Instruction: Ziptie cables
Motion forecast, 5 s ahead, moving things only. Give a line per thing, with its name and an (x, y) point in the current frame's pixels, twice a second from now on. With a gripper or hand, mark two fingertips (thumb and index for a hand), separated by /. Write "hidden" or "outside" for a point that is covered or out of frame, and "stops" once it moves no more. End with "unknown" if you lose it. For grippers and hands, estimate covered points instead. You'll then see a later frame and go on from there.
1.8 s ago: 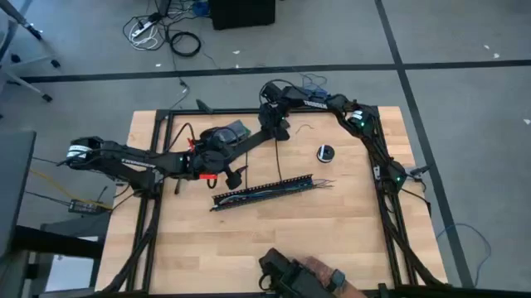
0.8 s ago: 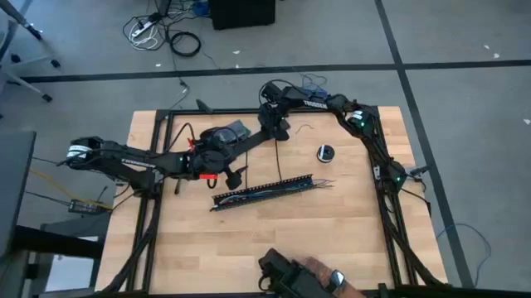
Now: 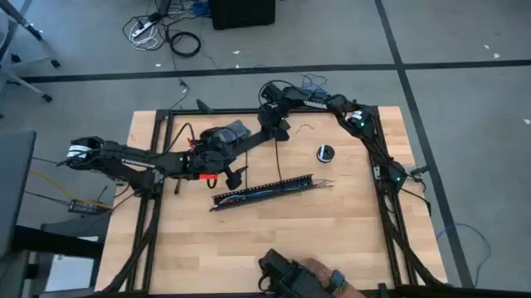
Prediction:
black flat duct cover: (243, 147) (243, 147) (244, 147) (244, 147) (248, 152) (252, 157) (253, 154) (252, 152) stops
left gripper: (248, 166)/(236, 142) (248, 166)/(236, 142) (248, 166)/(236, 142) (248, 166)/(236, 142) (246, 167)/(234, 145) (243, 166)/(232, 146) (238, 160)/(228, 141) (233, 156)/(222, 137) (230, 157)/(220, 138) stops
right gripper: (272, 138)/(267, 129) (272, 138)/(267, 129) (273, 138)/(268, 130) (273, 138)/(268, 130) (275, 143)/(270, 134) (277, 147)/(272, 138) (277, 146)/(272, 137) (277, 146)/(272, 136) (275, 145)/(270, 135) (279, 140)/(274, 130) (283, 137)/(279, 128)
human hand: (294, 271)/(285, 259) (294, 272)/(285, 260) (294, 272)/(285, 261) (294, 273)/(285, 262) (296, 279)/(287, 268) (298, 286)/(290, 276) outside outside outside (300, 282)/(295, 268) (314, 278)/(308, 264)

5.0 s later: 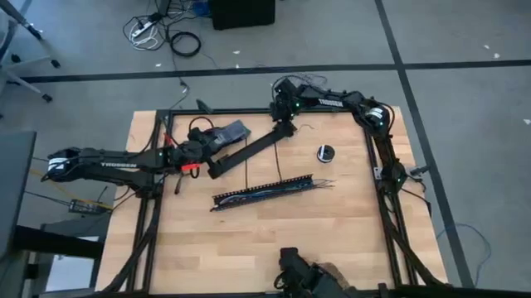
black flat duct cover: (252, 150) (250, 144) (248, 139) (259, 148) (270, 156) (277, 162) (278, 162) (278, 162) (277, 163) (274, 160) (271, 146)
left gripper: (229, 154)/(218, 136) (229, 154)/(219, 136) (230, 153)/(219, 136) (229, 157)/(220, 141) (229, 161)/(221, 146) (228, 165)/(222, 151) (227, 167)/(222, 152) (228, 166)/(222, 150) (228, 164)/(222, 149) (227, 163)/(221, 148) (227, 159)/(221, 145)
right gripper: (283, 137)/(279, 128) (283, 138)/(280, 128) (284, 138)/(281, 128) (292, 146)/(289, 132) (300, 153)/(297, 137) (302, 163)/(300, 144) (292, 172)/(293, 152) (285, 172)/(285, 155) (283, 170)/(283, 157) (282, 167)/(282, 154) (285, 153)/(285, 140)

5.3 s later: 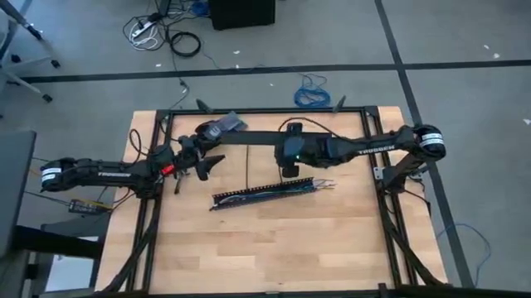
black flat duct cover: (271, 138) (277, 144) (273, 147) (269, 147) (269, 150) (268, 150) (267, 150) (267, 151) (270, 155) stops
left gripper: (226, 156)/(221, 142) (222, 147)/(217, 136) (221, 151)/(217, 139) (222, 152)/(220, 144) (223, 153)/(222, 149) (226, 152)/(225, 148) (230, 151)/(229, 148) (233, 152)/(233, 149) (237, 155)/(237, 152) stops
right gripper: (287, 147)/(287, 132) (290, 151)/(289, 137) (289, 153)/(288, 139) (287, 153)/(286, 139) (286, 155)/(285, 141) (278, 156)/(277, 142) (269, 157)/(269, 143) (263, 159)/(263, 145) stops

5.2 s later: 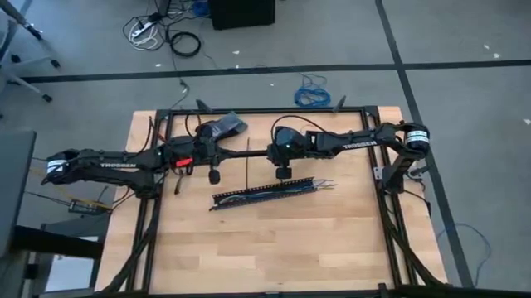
black flat duct cover: (273, 152) (274, 151) (283, 150) (300, 151) (308, 172) (313, 173) (309, 175) (306, 175) (304, 176) stops
left gripper: (240, 156)/(240, 152) (240, 155)/(240, 151) (235, 166)/(235, 155) (224, 184)/(228, 167) (227, 195)/(233, 178) (245, 193)/(250, 178) (256, 185)/(257, 168) (257, 186)/(260, 170) (261, 183)/(265, 174) (264, 182)/(266, 176) (265, 182)/(266, 179)
right gripper: (265, 158)/(266, 149) (267, 155)/(267, 149) (278, 153)/(278, 148) (297, 153)/(297, 148) (307, 175)/(306, 169) (311, 176)/(310, 170) (308, 178)/(307, 171) (306, 179)/(305, 172) (304, 180)/(303, 173) (301, 181)/(300, 174) (297, 184)/(297, 173)

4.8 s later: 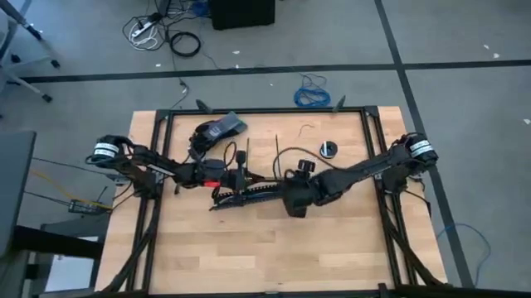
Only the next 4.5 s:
left gripper: (265, 181)/(266, 178) (265, 184)/(265, 181) (264, 189)/(263, 185) (262, 191)/(260, 186) (261, 191)/(260, 186) (261, 191)/(260, 186) (261, 191)/(260, 186) (261, 191)/(260, 185) (261, 193)/(256, 181) (258, 195)/(252, 181)
right gripper: (299, 181)/(299, 175) (294, 188)/(293, 172) (286, 194)/(283, 174) stops

